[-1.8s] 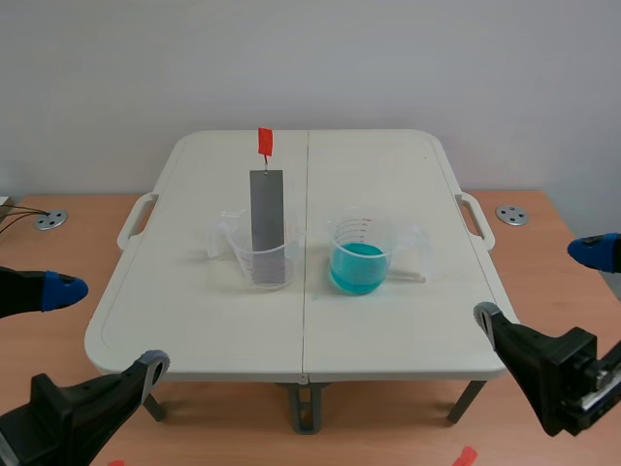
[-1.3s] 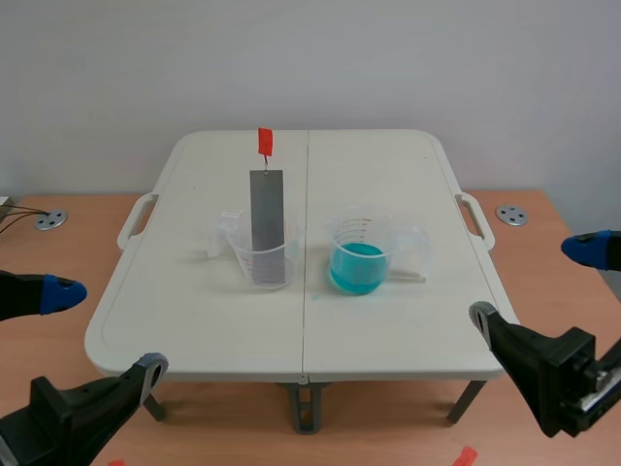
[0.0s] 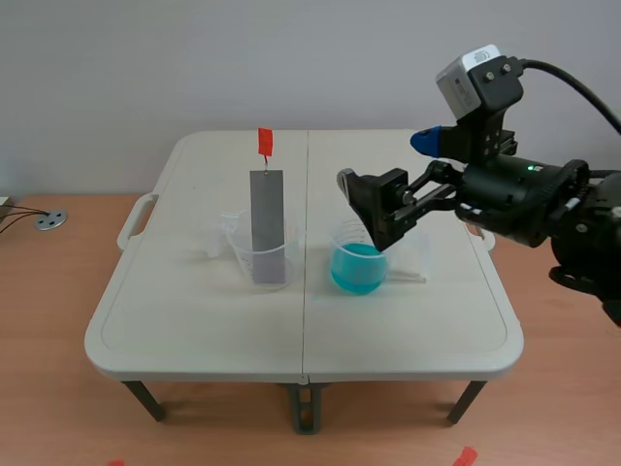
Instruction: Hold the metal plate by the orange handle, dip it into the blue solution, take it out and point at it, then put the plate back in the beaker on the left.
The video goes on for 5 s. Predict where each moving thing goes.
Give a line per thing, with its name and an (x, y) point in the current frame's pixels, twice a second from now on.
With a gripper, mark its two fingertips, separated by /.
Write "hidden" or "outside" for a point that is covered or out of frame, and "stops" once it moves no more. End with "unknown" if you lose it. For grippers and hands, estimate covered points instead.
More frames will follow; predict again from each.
metal plate with orange handle: (267, 218) (267, 218) (267, 218) (267, 218) (267, 218) (267, 218) (267, 218) (266, 218) (266, 218) (261, 216) (255, 200)
robot's right gripper: (349, 174)/(416, 144) (297, 162)/(357, 136) (266, 149)/(323, 130) (224, 159)/(282, 141) (221, 161)/(277, 140) (232, 150)/(271, 136) (245, 138)/(269, 130) (254, 135)/(265, 131) (260, 133)/(262, 133) (249, 132)/(250, 132) (233, 120)/(235, 119)

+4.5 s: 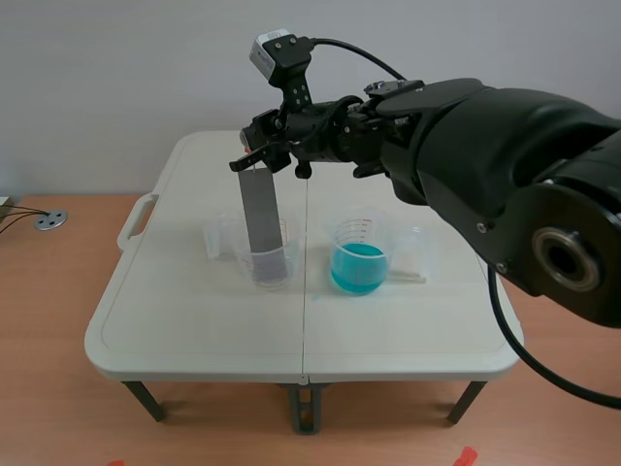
metal plate with orange handle: (261, 216) (255, 200) (248, 175) (258, 146) (297, 106) (364, 96) (393, 105) stops
robot's left gripper: outside outside outside outside outside (43, 247)/(43, 247) (197, 224)/(197, 224) (286, 203)/(286, 203) (314, 187)/(314, 187) (326, 180)/(326, 180) (323, 179)/(323, 179)
robot's right gripper: (249, 132)/(250, 132) (233, 120)/(235, 119) (242, 83)/(243, 82) (232, 52)/(233, 51) outside outside outside stops

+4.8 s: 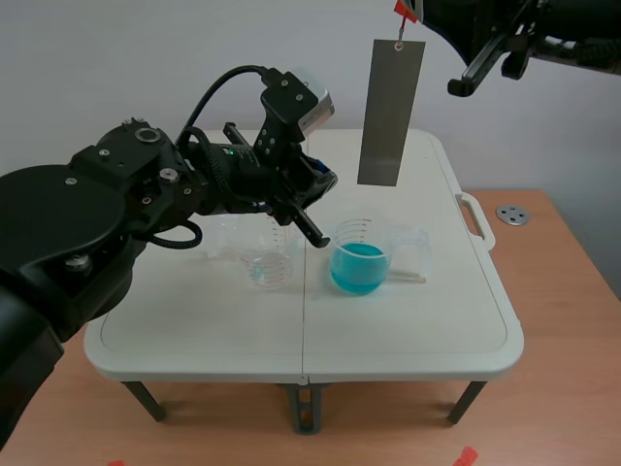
metal plate with orange handle: (390, 102) (392, 104) (392, 106) (388, 111) (383, 126) (378, 143) (371, 162) (363, 190) (361, 217) stops
robot's left gripper: (329, 180)/(329, 180) (238, 169)/(238, 169) (37, 236)/(37, 236) outside outside outside outside stops
robot's right gripper: outside outside outside (411, 0)/outside (396, 10)/(397, 8) (392, 43)/(393, 42) (385, 72)/(387, 71) (379, 108)/(380, 106) (369, 140)/(371, 138) (369, 158)/(370, 157) (367, 158)/(368, 157)

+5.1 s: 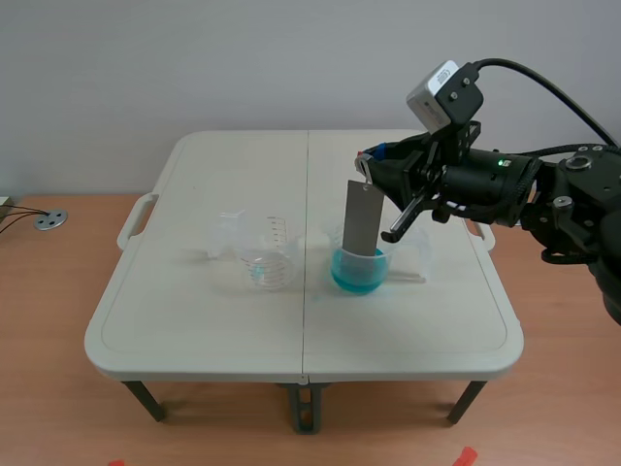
metal plate with orange handle: (362, 221) (363, 222) (362, 222) (362, 222) (361, 221) (360, 213) (364, 189) (369, 158) (367, 135) (366, 122) (374, 116)
robot's left gripper: outside outside outside outside outside outside outside outside outside outside (77, 228)/(77, 228)
robot's right gripper: (367, 159)/(368, 158) (367, 161)/(368, 160) (366, 160)/(367, 159) (366, 160)/(367, 159) (366, 160)/(367, 159) (370, 142)/(372, 141) (373, 109)/(374, 108) (382, 62)/(383, 60) (377, 32)/(378, 30) (383, 14)/(385, 12) (394, 6)/(395, 5)

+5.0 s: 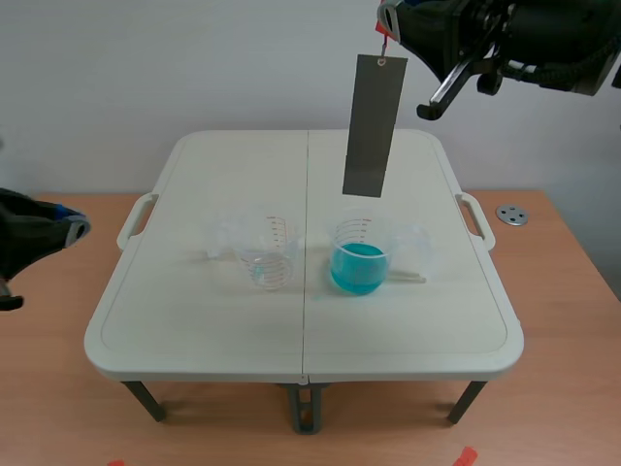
metal plate with orange handle: (374, 116) (375, 116) (375, 116) (375, 116) (375, 116) (375, 116) (375, 117) (372, 116) (344, 103) (301, 98) (280, 102)
robot's left gripper: (77, 228)/(77, 228) (237, 208)/(237, 208) (310, 213)/(310, 213) (327, 187)/(327, 187) (324, 189)/(324, 189) (210, 195)/(210, 195) (20, 310)/(20, 310) outside outside outside outside
robot's right gripper: (394, 6)/(395, 5) (394, 6)/(395, 5) (394, 6)/(395, 5) (394, 6)/(395, 5) (394, 6)/(395, 5) (394, 6)/(395, 5) (394, 10)/(395, 8) (387, 9)/(389, 7) outside outside outside

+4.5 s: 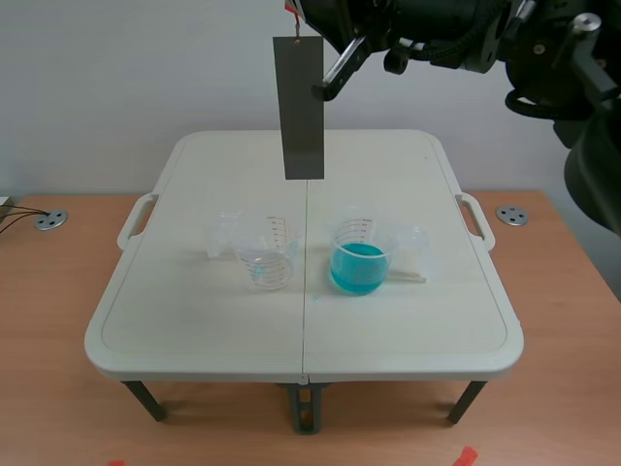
metal plate with orange handle: (301, 98) (280, 102) (260, 106) (245, 113) (251, 132) (257, 151) (264, 172) (262, 198) (261, 212) (263, 216) (266, 221)
robot's right gripper: outside outside outside outside (241, 35)/(242, 34) (246, 51)/(248, 50) (258, 86)/(260, 85) (256, 122)/(257, 121) (258, 134)/(260, 133) (264, 149)/(266, 148) (265, 148)/(267, 147)

